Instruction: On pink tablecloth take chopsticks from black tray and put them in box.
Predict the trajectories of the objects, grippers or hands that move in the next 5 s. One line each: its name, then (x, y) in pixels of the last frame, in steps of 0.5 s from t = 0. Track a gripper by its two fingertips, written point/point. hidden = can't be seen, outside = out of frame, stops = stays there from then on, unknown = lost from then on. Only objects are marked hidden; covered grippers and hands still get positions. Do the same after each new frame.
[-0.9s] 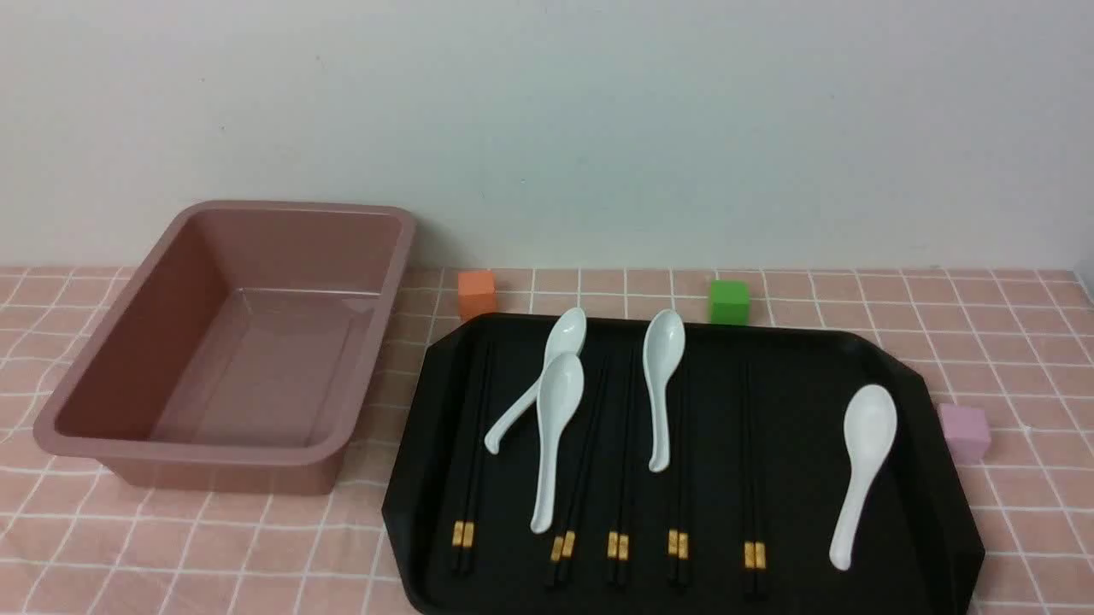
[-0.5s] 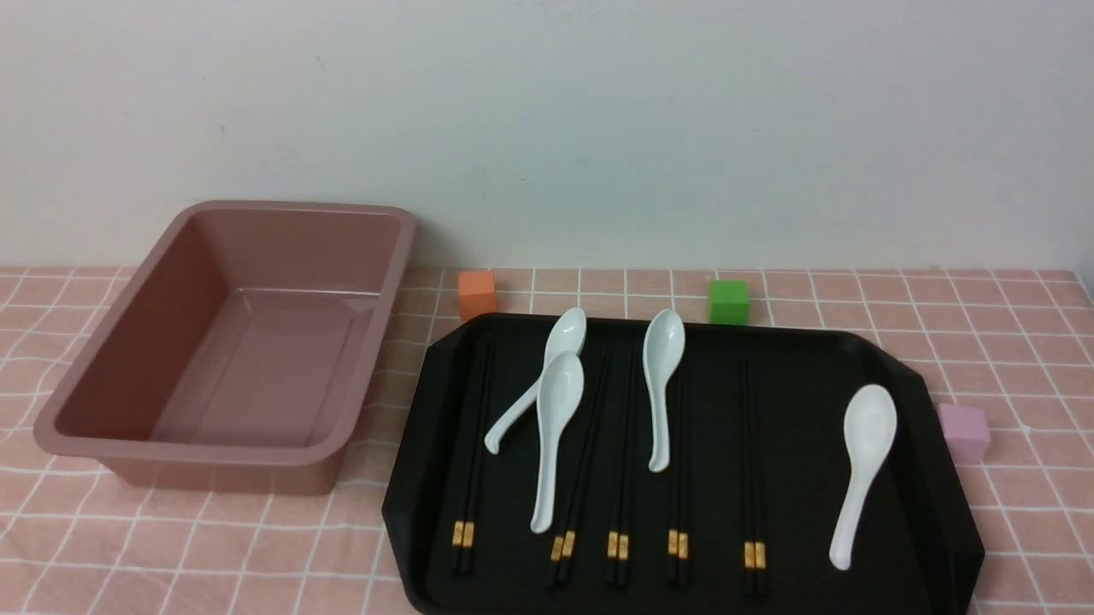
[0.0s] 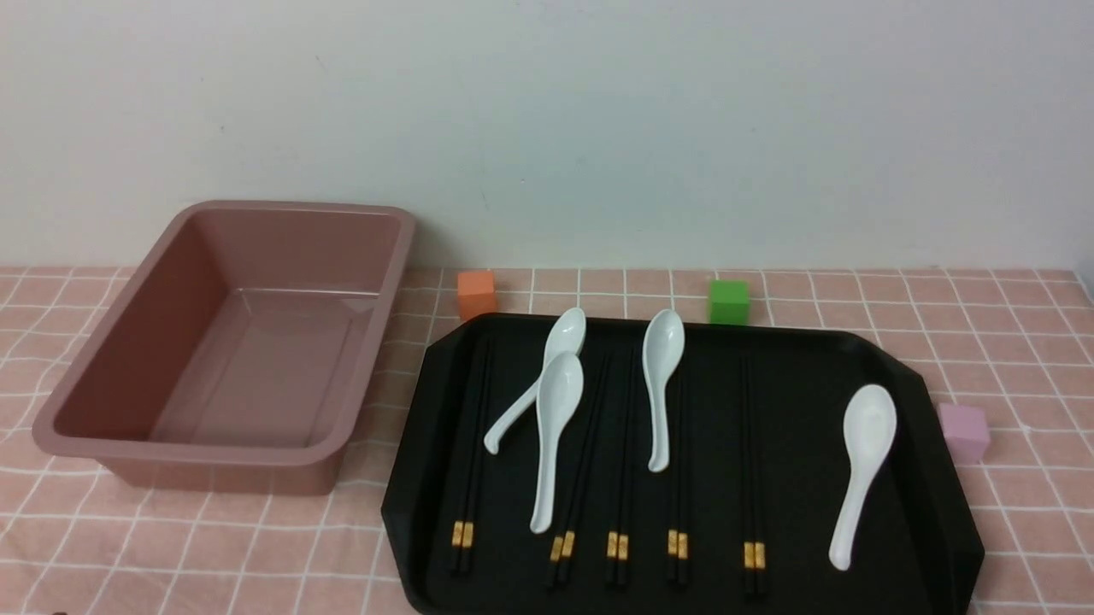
black chopsticks with gold bands: (473, 458) (473, 458) (473, 458) (473, 458) (473, 458) (473, 458) (472, 458) (471, 457) (472, 410) (335, 321) (247, 303)
robot's left gripper: outside outside/(1, 555) (147, 579)/(148, 579) (438, 518)/(438, 518) (461, 506)/(468, 506) (442, 539)/(487, 541) (443, 527)/(487, 531) (444, 529)/(470, 531) (445, 522)/(463, 523) (356, 365)/(378, 366) (178, 390)/(199, 390)

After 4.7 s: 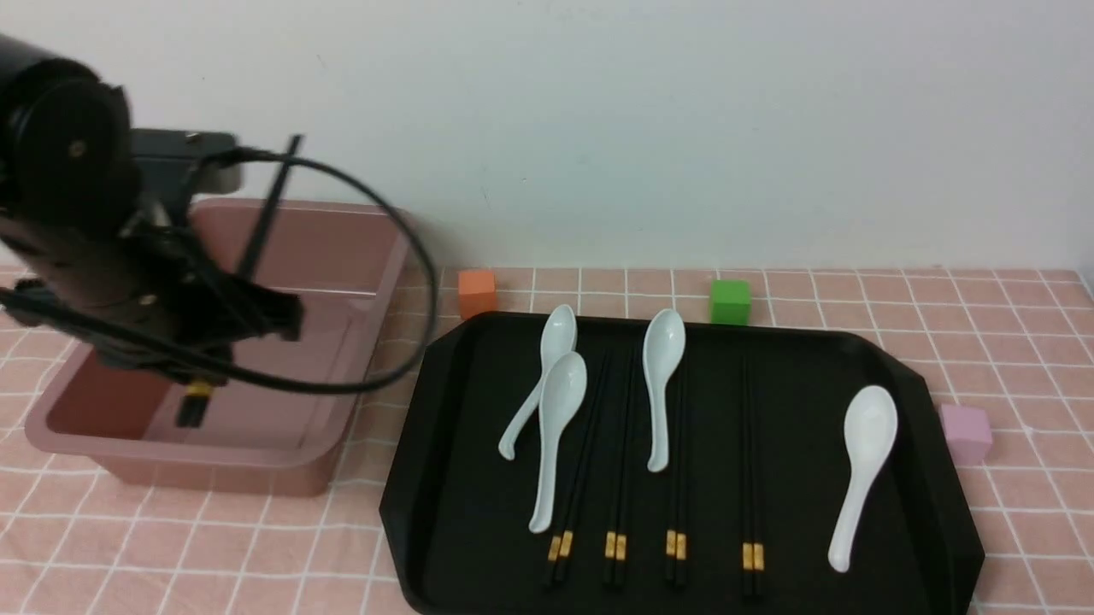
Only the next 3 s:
black chopsticks with gold bands: (243, 282) (251, 317) (258, 353) (263, 374) stops
robot's left gripper: (204, 370)/(227, 370) (191, 392)/(213, 392) (129, 292)/(189, 285) outside (6, 569)/(6, 569) outside outside

